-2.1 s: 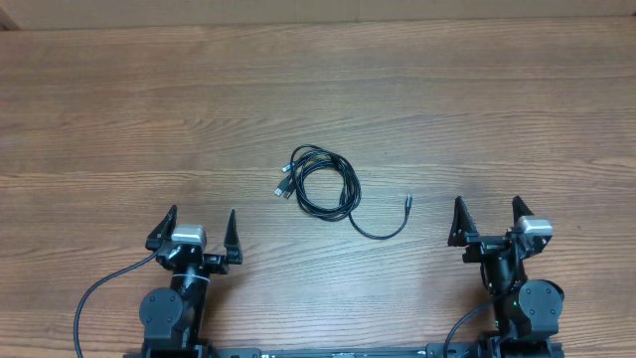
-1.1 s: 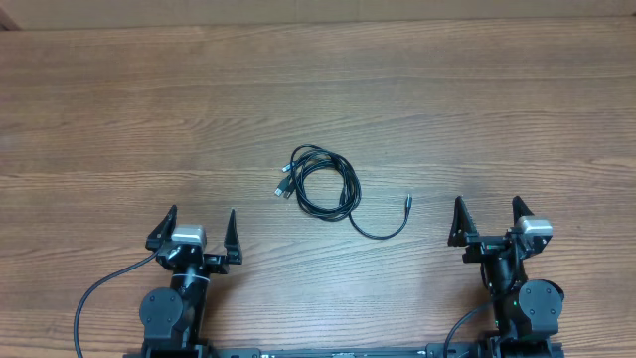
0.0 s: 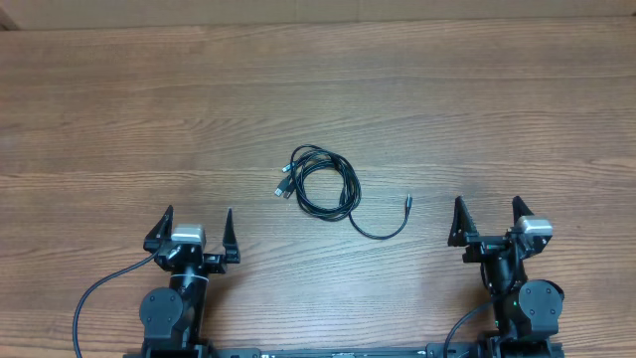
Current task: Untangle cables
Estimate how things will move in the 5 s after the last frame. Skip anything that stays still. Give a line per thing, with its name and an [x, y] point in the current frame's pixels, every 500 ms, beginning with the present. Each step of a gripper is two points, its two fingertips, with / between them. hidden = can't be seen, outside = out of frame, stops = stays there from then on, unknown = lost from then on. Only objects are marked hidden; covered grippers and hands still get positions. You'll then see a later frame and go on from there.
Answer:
black cable with large USB plug: [336, 193] [336, 193] [336, 193] [336, 193] [336, 193] [336, 193] [336, 193] [336, 193] [336, 193] [337, 192] [345, 184]
black cable with silver plugs: [324, 183] [324, 183] [324, 183] [324, 183] [324, 183] [324, 183] [324, 183] [324, 183] [324, 183] [325, 183] [338, 173]
short thin black cable: [321, 182] [321, 182] [321, 182] [321, 182] [321, 182] [321, 182] [321, 182] [321, 182] [321, 182] [322, 182] [336, 171]
robot's left gripper: [174, 208]/[228, 211] [172, 211]/[227, 213] [164, 204]/[220, 204] [177, 190]/[231, 190] [193, 189]/[243, 184] [236, 152]/[278, 146] [285, 157]/[318, 162] [291, 156]/[309, 160] [290, 156]/[310, 161] [304, 166]/[314, 169] [325, 151]/[325, 151]
robot's right gripper: [460, 199]/[512, 198] [459, 201]/[510, 200] [465, 200]/[516, 202] [465, 186]/[517, 192] [452, 167]/[503, 175] [439, 165]/[486, 171] [438, 165]/[485, 170] [438, 164]/[485, 169] [438, 165]/[483, 169] [438, 165]/[483, 169] [435, 166]/[472, 169]

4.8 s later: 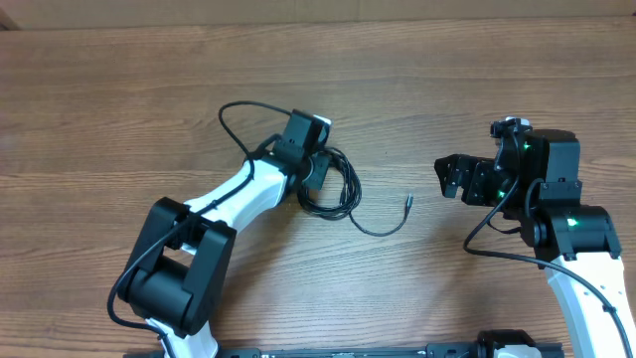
black cable with large USB plug: [338, 191] [354, 175] [366, 164] [340, 184] [315, 205] [294, 221] [296, 220] [297, 217] [304, 203] [344, 176] [357, 173]
black cable with silver plugs: [327, 182] [351, 164] [370, 142] [346, 165] [321, 188] [302, 207] [303, 209] [302, 208] [308, 196] [348, 165] [360, 159]
short thin black cable: [324, 181] [349, 160] [369, 137] [344, 163] [319, 189] [299, 210] [300, 211] [299, 209] [304, 196] [344, 166] [354, 158]
robot's left gripper: [311, 162]/[311, 162] [359, 135]/[359, 135] [380, 105]/[380, 105] [315, 102]/[316, 102] [278, 144]/[300, 144] [322, 192]/[342, 199] [323, 204]/[341, 212] [324, 210]/[334, 215] [323, 224]/[323, 224] [368, 157]/[369, 157] [369, 139]/[369, 139]
robot's right gripper: [438, 165]/[483, 169] [413, 173]/[445, 174] [388, 174]/[400, 173] [411, 170]/[413, 170] [403, 170]/[415, 173] [405, 177]/[422, 181] [407, 177]/[426, 182] [409, 176]/[429, 181] [409, 175]/[429, 180] [398, 166]/[416, 169] [383, 164]/[398, 164]

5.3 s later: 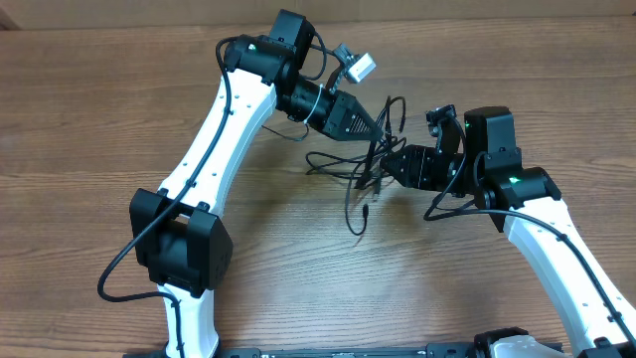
black cable with large USB plug: [365, 172] [368, 175] [395, 169] [429, 164] [435, 159] [440, 154] [433, 155] stops
black cable with silver plugs: [367, 155] [370, 158] [365, 154] [360, 152] [359, 169] [358, 185] stops
short thin black cable: [361, 154] [363, 157] [352, 150] [339, 144] [340, 156] [342, 168] stops
robot's left gripper: [383, 133]/[383, 133] [389, 127]/[389, 127] [376, 133]/[376, 133] [256, 125]/[256, 125] [219, 101]/[219, 101] [216, 112]/[247, 105] [292, 127]/[322, 132] [270, 177]/[297, 181] [247, 180]/[275, 184] [227, 189]/[276, 183] [252, 192]/[293, 179]
robot's right gripper: [384, 163]/[400, 165] [383, 162]/[396, 169] [397, 169]/[397, 169] [522, 163]/[522, 163] [521, 123]/[521, 123] [463, 129]/[472, 133] [472, 147]/[497, 156] [449, 161]/[474, 168] [430, 161]/[458, 164] [426, 161]/[454, 166] [401, 158]/[428, 156]

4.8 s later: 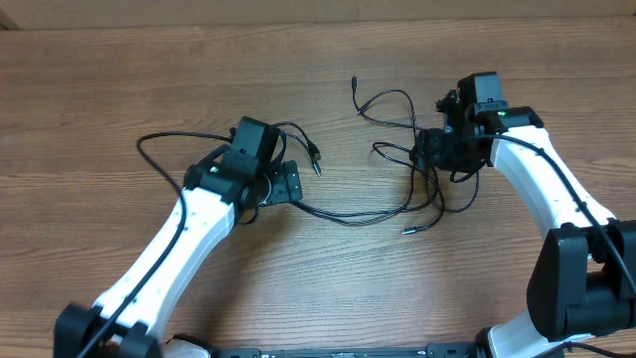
black cable with large USB plug: [433, 155] [433, 155] [431, 156] [418, 141] [401, 115] [404, 149] [397, 167] stops
black cable with silver plugs: [355, 185] [355, 185] [353, 186] [345, 165] [336, 128] [349, 161] [337, 178] stops
short thin black cable: [342, 168] [342, 168] [342, 168] [333, 158] [314, 138] [314, 139] [311, 141] [306, 144] [298, 143] [265, 133] [221, 129]
robot's left gripper: [248, 192]/[292, 182] [249, 193]/[288, 177] [249, 193]/[288, 177] [249, 193]/[288, 177] [249, 193]/[288, 177] [248, 193]/[289, 177] [289, 174]/[328, 174] [315, 156]/[356, 172] [334, 180]/[353, 199] [277, 122]/[278, 122] [176, 103]/[203, 96]
robot's right gripper: [411, 157]/[439, 159] [389, 161]/[417, 155] [388, 167]/[392, 165] [365, 105]/[365, 105] [380, 18]/[380, 18] [467, 73]/[467, 73] [444, 72]/[496, 72] [508, 65]/[564, 91] [504, 65]/[559, 90] [503, 66]/[559, 90] [492, 86]/[547, 107]

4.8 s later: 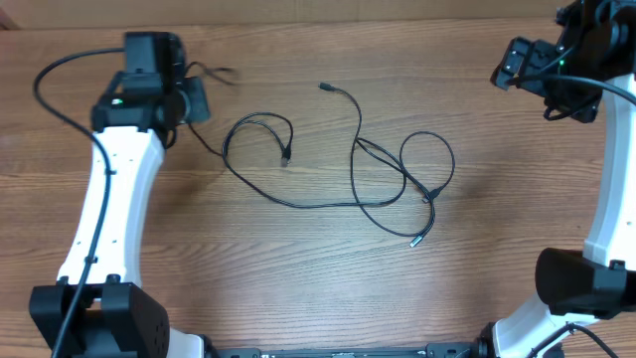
black cable with large USB plug: [397, 167] [397, 167] [397, 167] [397, 167] [394, 166] [382, 162] [368, 157] stops
black cable with silver plugs: [334, 178] [334, 178] [334, 178] [334, 178] [327, 183] [304, 179] [276, 164] [272, 159] [267, 153] stops
short thin black cable: [228, 123] [212, 137] [209, 136] stops
robot's left gripper: [186, 100]/[186, 100] [241, 105]/[277, 102] [343, 154]/[372, 164] [361, 173]/[379, 203] [361, 195]/[369, 212] [326, 190]/[326, 190] [287, 141]/[287, 141] [284, 156]/[287, 156] [282, 158]/[284, 158] stops
robot's right gripper: [495, 81]/[550, 104] [492, 87]/[546, 108] [498, 88]/[555, 109] [499, 88]/[555, 109] [499, 88]/[555, 109] [499, 88]/[555, 109] [474, 107]/[525, 129] [407, 148]/[453, 161] [364, 187]/[402, 192] [369, 199]/[396, 202] [373, 202]/[394, 205]

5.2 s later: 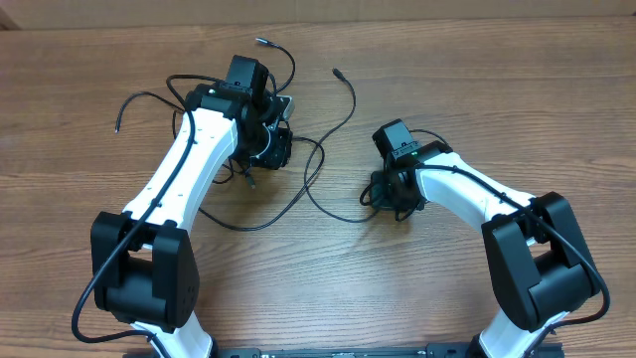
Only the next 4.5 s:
black cable with large USB plug: [368, 161] [434, 142] [500, 123] [566, 104] [557, 180] stops
robot's right gripper: [383, 203]/[385, 203] [417, 157]/[417, 157] [604, 46]/[604, 46] outside outside [591, 83]/[617, 112] [458, 101]/[488, 122] [436, 96]/[463, 120] [446, 83]/[472, 100] [449, 106]/[482, 123]

